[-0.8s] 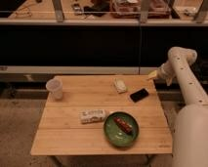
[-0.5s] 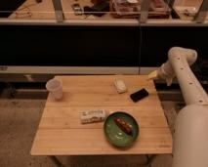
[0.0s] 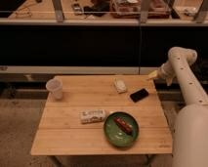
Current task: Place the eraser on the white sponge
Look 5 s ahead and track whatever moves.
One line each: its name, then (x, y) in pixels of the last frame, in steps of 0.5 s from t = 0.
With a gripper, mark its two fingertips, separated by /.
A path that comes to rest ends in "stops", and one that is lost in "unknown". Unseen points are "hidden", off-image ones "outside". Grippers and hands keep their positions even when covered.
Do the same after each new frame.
black rectangular eraser: (139, 95) (139, 95) (139, 95) (139, 95) (139, 95) (139, 95) (139, 95) (139, 95) (141, 96) (138, 92) (137, 87)
robot's right gripper: (165, 85)/(146, 81) (165, 85)/(146, 81) (165, 85)/(146, 81) (164, 86)/(146, 81) (157, 93)/(139, 85) (148, 93)/(132, 83) (150, 96)/(134, 87) (149, 100)/(132, 91) (144, 98)/(135, 93) (138, 92)/(137, 91) (137, 85)/(136, 84)

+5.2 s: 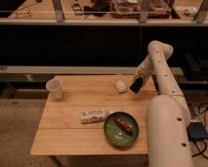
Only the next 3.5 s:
black rectangular eraser: (137, 85) (129, 83) (125, 82) (124, 81) (122, 85) (119, 85) (119, 84) (124, 83)
robot's right gripper: (135, 83)/(134, 83) (131, 83)/(130, 82) (120, 78)/(119, 77) (123, 79)/(122, 78) (121, 83)/(120, 83) (120, 83)/(114, 81) (125, 84)/(111, 79) (129, 81)/(113, 76)

